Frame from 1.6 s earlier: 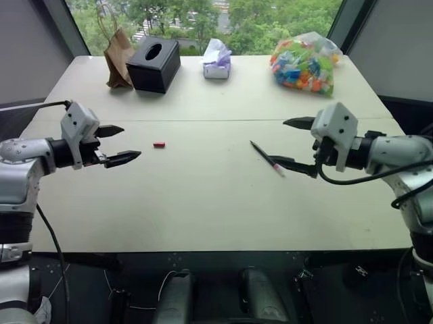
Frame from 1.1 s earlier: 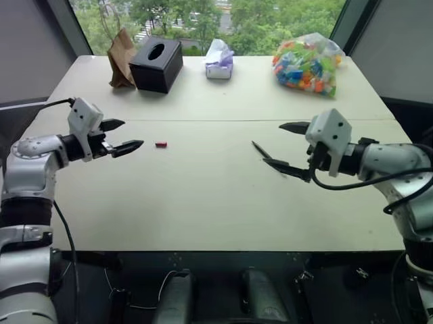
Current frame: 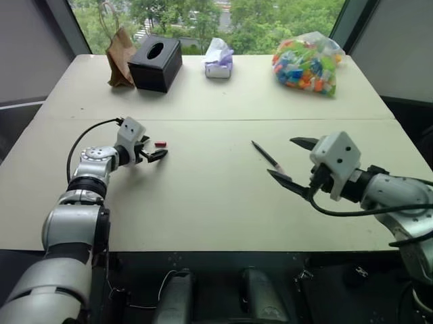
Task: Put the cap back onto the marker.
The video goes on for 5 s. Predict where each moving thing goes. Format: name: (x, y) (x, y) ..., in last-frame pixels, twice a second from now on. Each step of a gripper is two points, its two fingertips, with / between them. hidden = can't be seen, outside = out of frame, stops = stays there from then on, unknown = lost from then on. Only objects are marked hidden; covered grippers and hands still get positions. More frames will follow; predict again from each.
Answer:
red marker cap: (159, 144) (159, 144) (162, 145) (165, 146) (168, 147) (179, 152) (192, 153) (181, 160) (177, 159) (179, 157) (181, 155)
left gripper: (150, 138)/(168, 151) (156, 136)/(174, 149) (162, 139)/(174, 148) (164, 142)/(173, 149) (168, 145)/(173, 149) (179, 150)/(182, 154) (192, 150)/(194, 156) (181, 157)/(184, 162) (177, 156)/(180, 161) (179, 155)/(183, 160) (181, 152)/(184, 158)
right gripper: (290, 140)/(267, 169) (295, 141)/(271, 170) (296, 142)/(272, 171) (295, 140)/(272, 170) (294, 136)/(273, 169) (289, 135)/(268, 167) (281, 138)/(261, 165) (285, 134)/(262, 144) (275, 151)/(254, 164) (271, 148)/(253, 159) (262, 155)/(258, 158)

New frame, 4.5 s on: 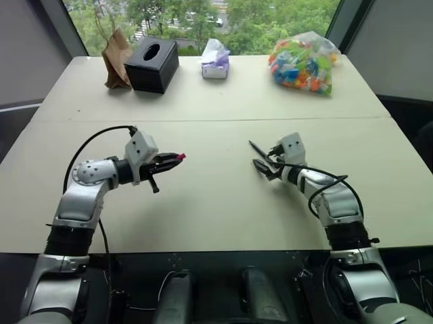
red marker cap: (179, 157) (181, 155) (196, 161) (207, 166) (204, 167) (205, 168) (207, 171) (210, 178) (210, 180) (208, 176) (205, 173)
black marker: (267, 159) (264, 160) (252, 166) (243, 171) (246, 171) (243, 171) (240, 172) (240, 179) (241, 180) (237, 176) (235, 173)
left gripper: (179, 155)/(183, 160) (181, 152)/(184, 158) (197, 158)/(198, 164) (208, 162)/(209, 169) (206, 164)/(206, 171) (207, 165)/(208, 171) (208, 167)/(209, 174) (211, 175)/(212, 182) (212, 176)/(213, 183) (209, 172)/(210, 178) (207, 171)/(207, 177)
right gripper: (271, 148)/(253, 159) (262, 155)/(258, 158) (248, 162)/(246, 166) (237, 167)/(236, 173) (242, 167)/(240, 173) (239, 167)/(237, 173) (236, 169)/(235, 175) (237, 176)/(236, 182) (238, 177)/(237, 183) (233, 172)/(233, 178) (231, 170)/(231, 176)

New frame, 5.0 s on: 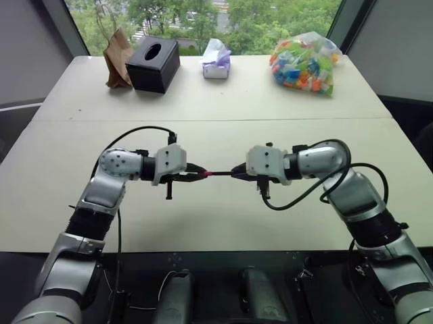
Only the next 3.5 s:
red marker cap: (205, 173) (204, 173) (205, 170) (213, 171) (253, 141) (330, 141) (340, 149) (336, 152)
black marker: (235, 173) (235, 173) (235, 170) (241, 171) (277, 150) (343, 160) (350, 168) (347, 171)
left gripper: (207, 171)/(207, 177) (207, 170)/(207, 176) (207, 167)/(207, 173) (208, 159)/(210, 181) (202, 150)/(211, 179) (212, 138)/(226, 164) (215, 137)/(229, 162) (219, 141)/(232, 168)
right gripper: (231, 170)/(231, 176) (230, 170)/(229, 176) (229, 167)/(229, 173) (237, 168)/(236, 174) (275, 147)/(273, 152) (343, 155)/(338, 158) (349, 161)/(344, 165) (350, 163)/(335, 171)

